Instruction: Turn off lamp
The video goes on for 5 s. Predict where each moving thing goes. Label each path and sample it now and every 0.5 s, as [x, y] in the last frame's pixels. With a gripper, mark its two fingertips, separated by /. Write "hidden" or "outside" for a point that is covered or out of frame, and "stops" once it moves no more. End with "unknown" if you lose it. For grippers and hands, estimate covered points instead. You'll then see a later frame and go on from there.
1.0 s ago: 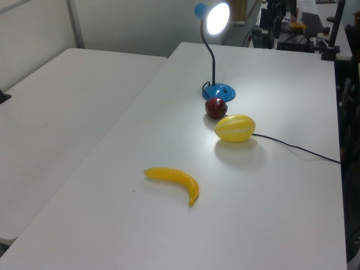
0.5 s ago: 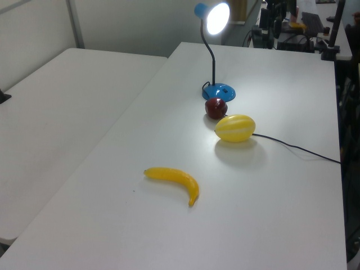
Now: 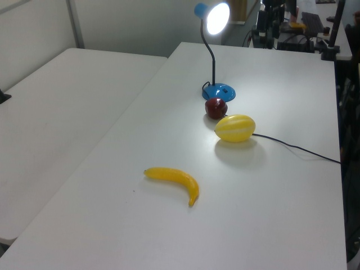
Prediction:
gripper: [275, 37]/[263, 43] [272, 38]/[260, 43] [270, 36]/[258, 40] [269, 37]/[258, 41] [263, 43]/[262, 43] [258, 51]/[258, 51] [244, 65]/[244, 65] [234, 81]/[234, 81] [232, 87]/[232, 87] [229, 89]/[229, 89] [227, 92]/[227, 92]

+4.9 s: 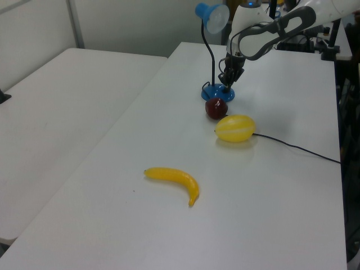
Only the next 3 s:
gripper: [227, 91]/[227, 91] [227, 92]/[227, 92] [227, 92]/[227, 92] [237, 76]/[237, 76] [255, 66]/[255, 66] [267, 48]/[261, 52] [275, 36]/[265, 43]

